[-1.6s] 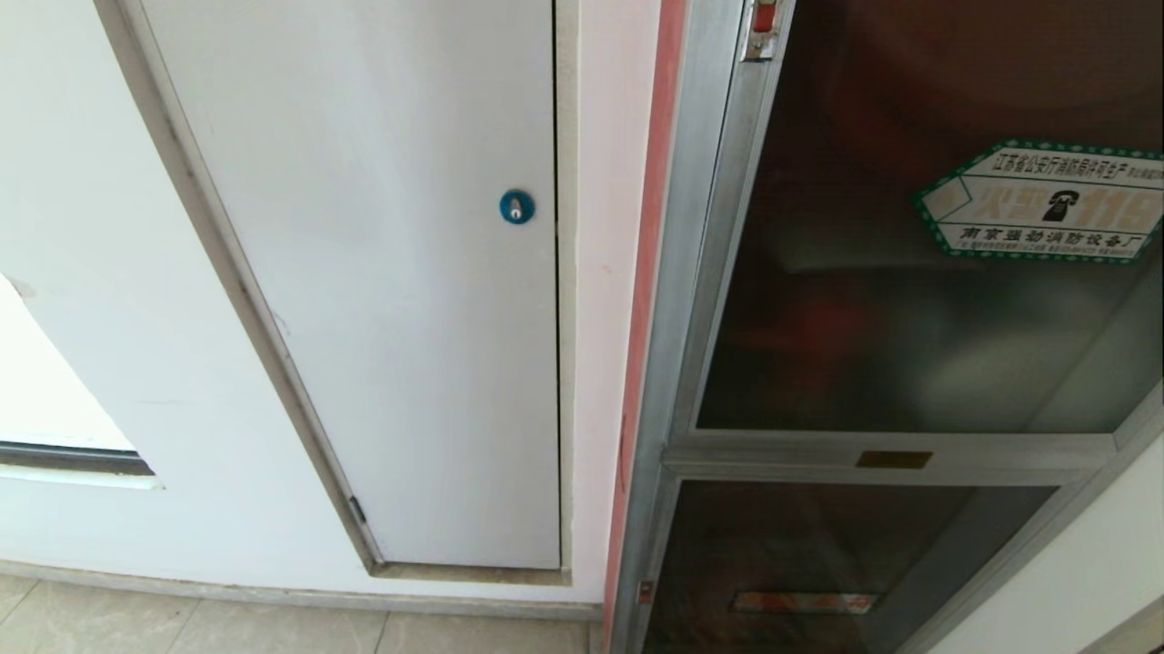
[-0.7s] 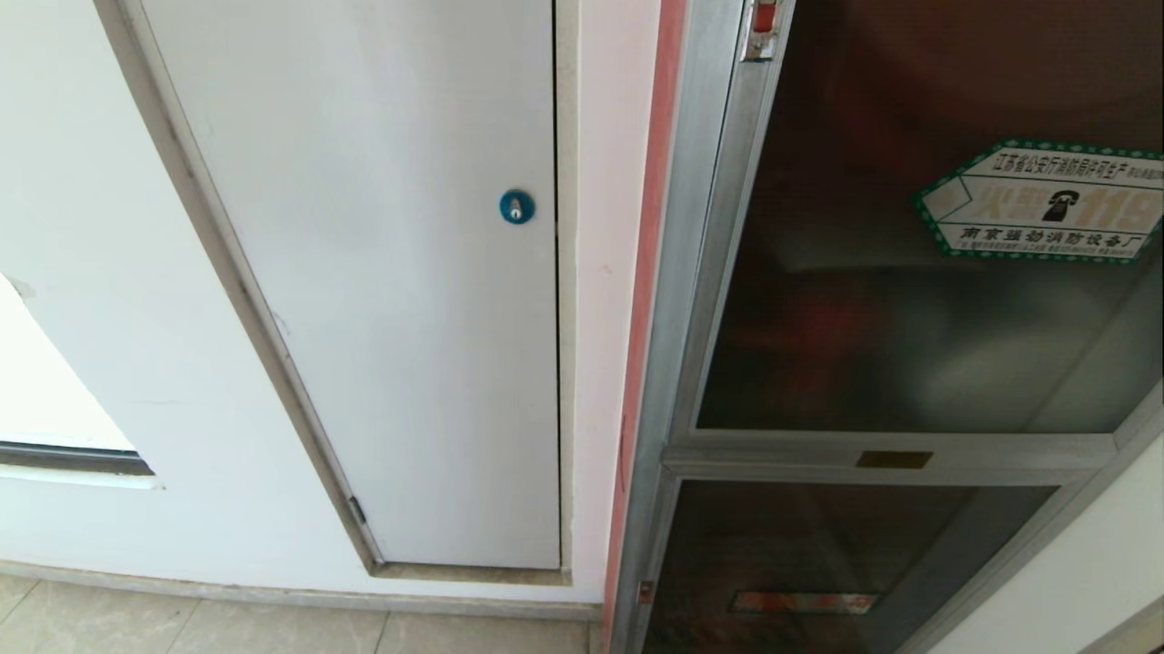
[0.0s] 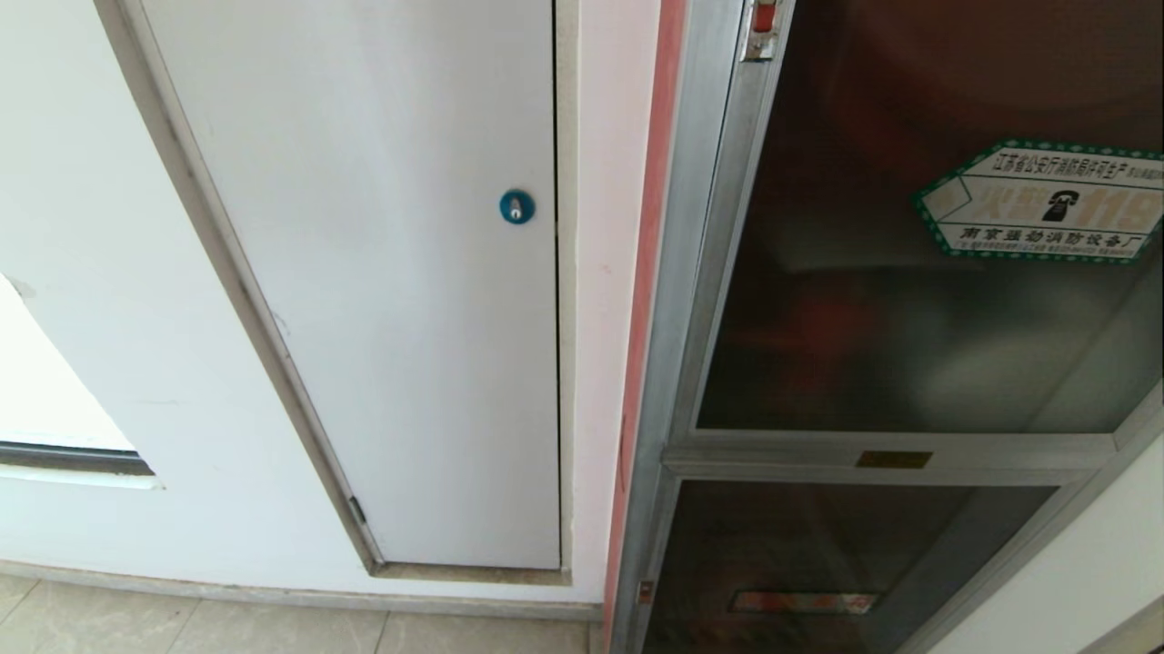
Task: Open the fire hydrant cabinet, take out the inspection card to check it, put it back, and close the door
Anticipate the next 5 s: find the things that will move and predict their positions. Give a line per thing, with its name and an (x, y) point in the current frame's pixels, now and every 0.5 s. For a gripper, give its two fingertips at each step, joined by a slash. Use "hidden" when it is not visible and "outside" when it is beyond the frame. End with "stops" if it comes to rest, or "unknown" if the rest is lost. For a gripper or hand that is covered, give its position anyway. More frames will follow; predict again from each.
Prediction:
right gripper: outside outside outside (1058, 155)/(1053, 165) (901, 73)/(896, 82) (811, 23)/(807, 32) (781, 12)/(777, 21) (765, 6)/(761, 16) (758, 2)/(755, 11) (753, 11)/(749, 20) (751, 15)/(748, 24)

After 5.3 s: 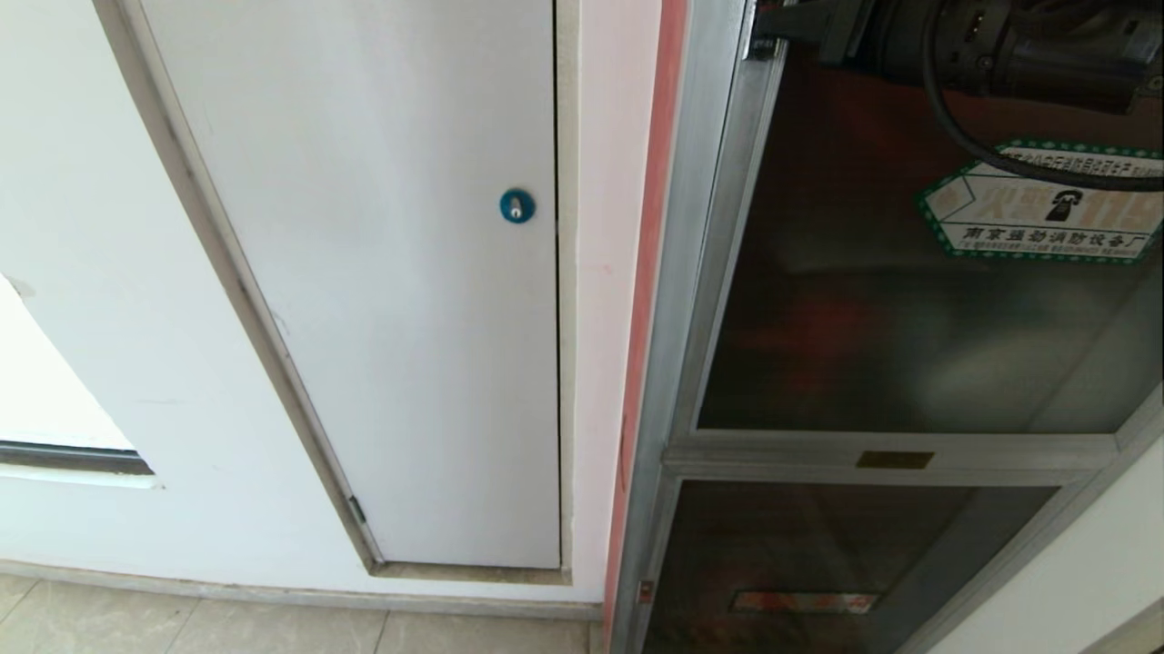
right gripper: (755, 16)/(751, 25) (777, 0)/(773, 7) outside outside outside (742, 6)/(737, 14) (738, 0)/(732, 4) (723, 0)/(716, 5) outside outside outside

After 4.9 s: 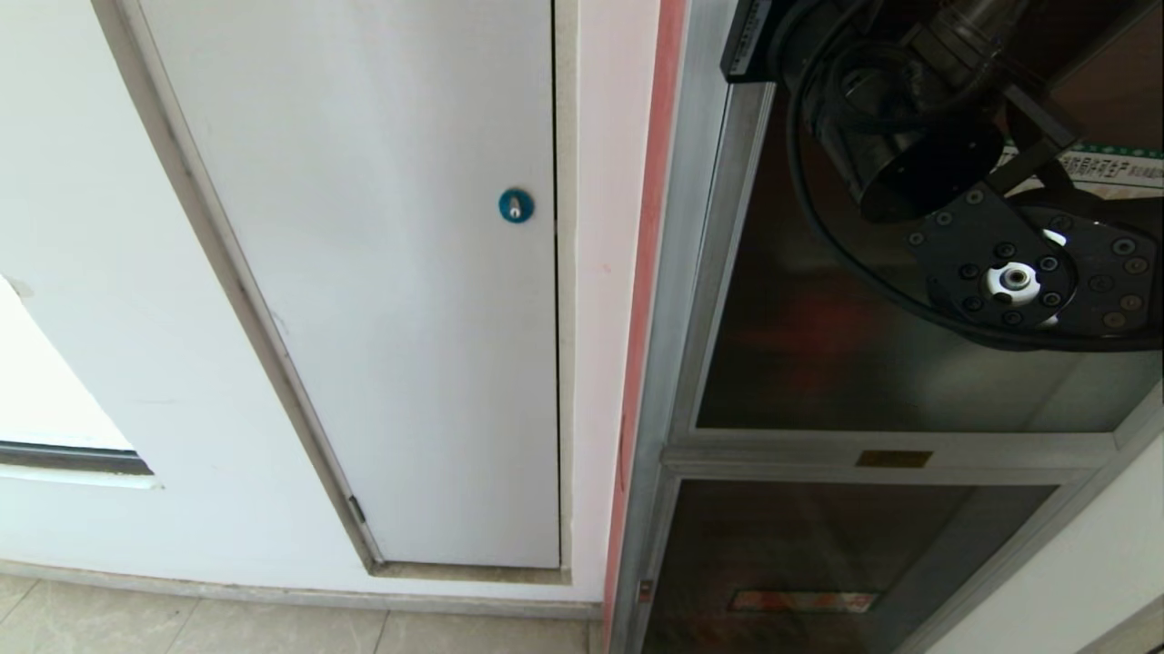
metal-framed glass cabinet door: (946, 214) (946, 214) (947, 214) (952, 220) (958, 226) stops
right gripper: outside outside outside outside outside outside outside outside (820, 0)/(813, 7) (969, 0)/(962, 5) outside

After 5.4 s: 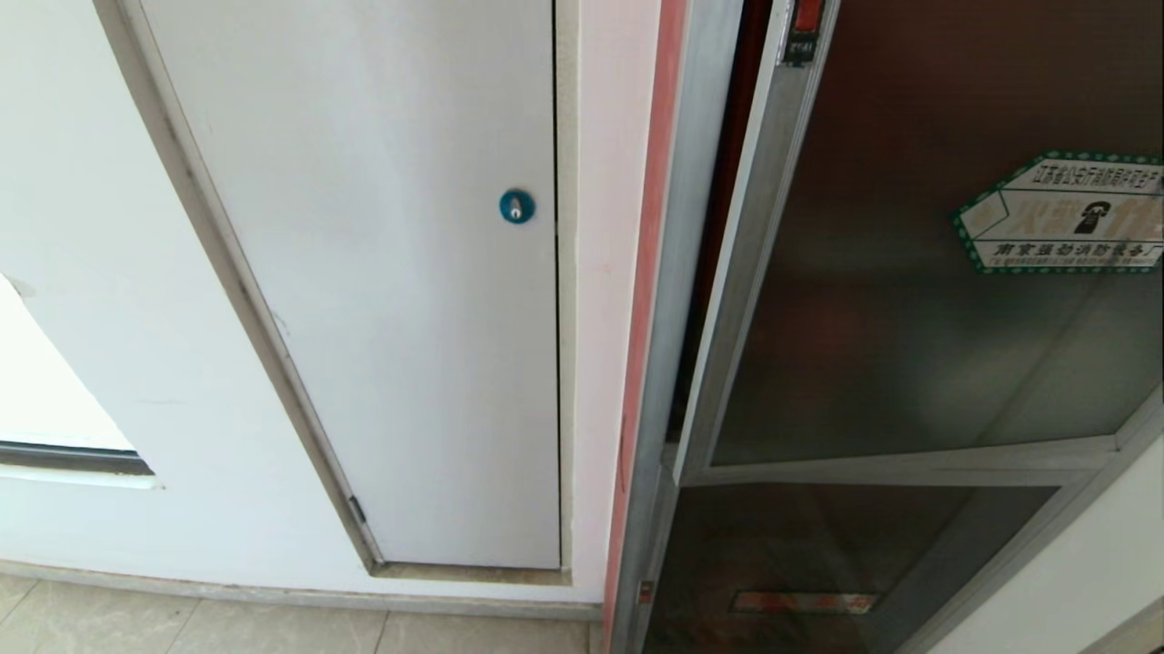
left gripper: outside outside outside outside outside outside outside outside outside (130, 513)/(139, 524) (378, 358)/(382, 367)

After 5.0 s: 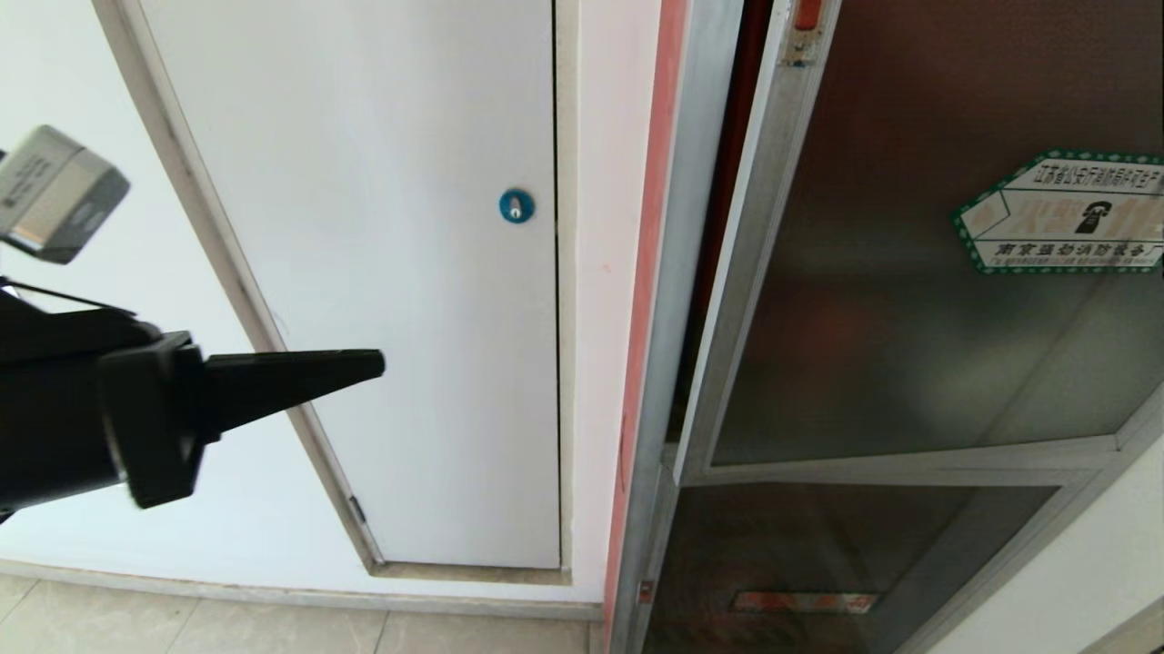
metal-framed glass cabinet door: (964, 233) (964, 233) (964, 233) (964, 233) (964, 233) (964, 233) (971, 238) (982, 246) (1003, 264) (1028, 289) (1063, 353)
left gripper: (378, 358)/(382, 367) (542, 319)/(546, 325) (622, 307)/(625, 312) (673, 304)/(675, 309) (691, 305)/(692, 310) (704, 310)/(706, 315) (726, 327)/(728, 333) (751, 345)/(754, 353) (777, 376)/(780, 383) (818, 412)/(822, 420) (871, 464)/(875, 474)

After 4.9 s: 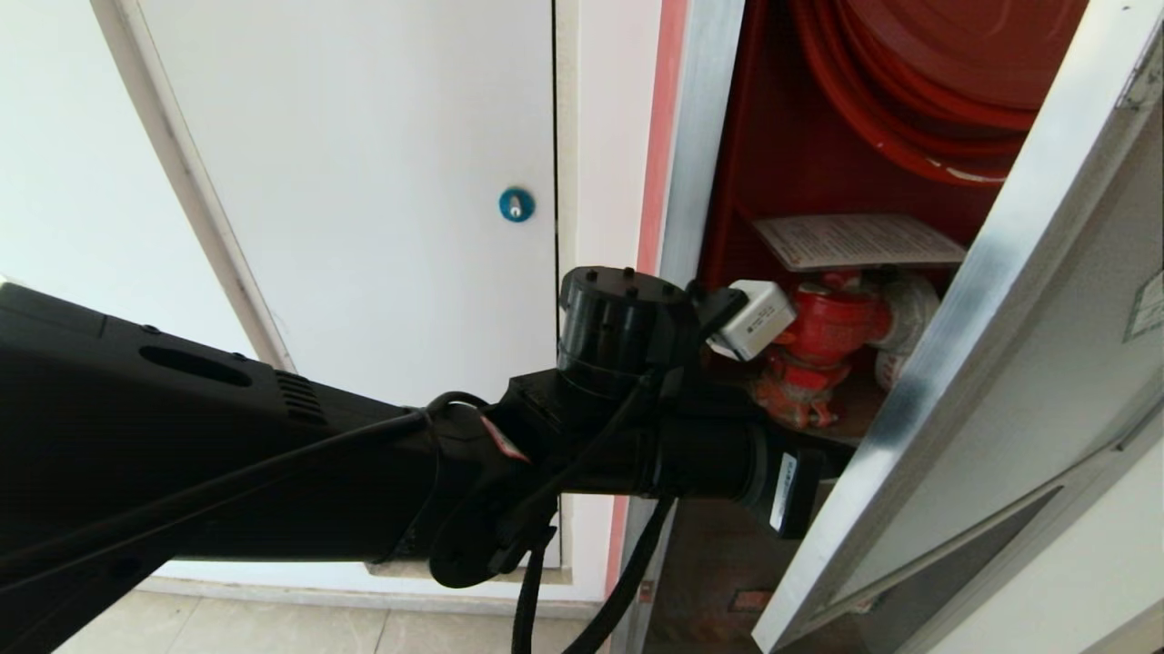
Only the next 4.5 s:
metal-framed glass cabinet door: (1059, 340) (1090, 439) (1118, 536) (1128, 551) stops
left gripper: (862, 458)/(866, 467) (929, 512)/(933, 521) (1004, 610)/(1009, 621) outside outside (815, 527)/(820, 534) (617, 446)/(621, 453) (416, 411)/(422, 418) (141, 408)/(149, 418) (30, 568)/(43, 580)

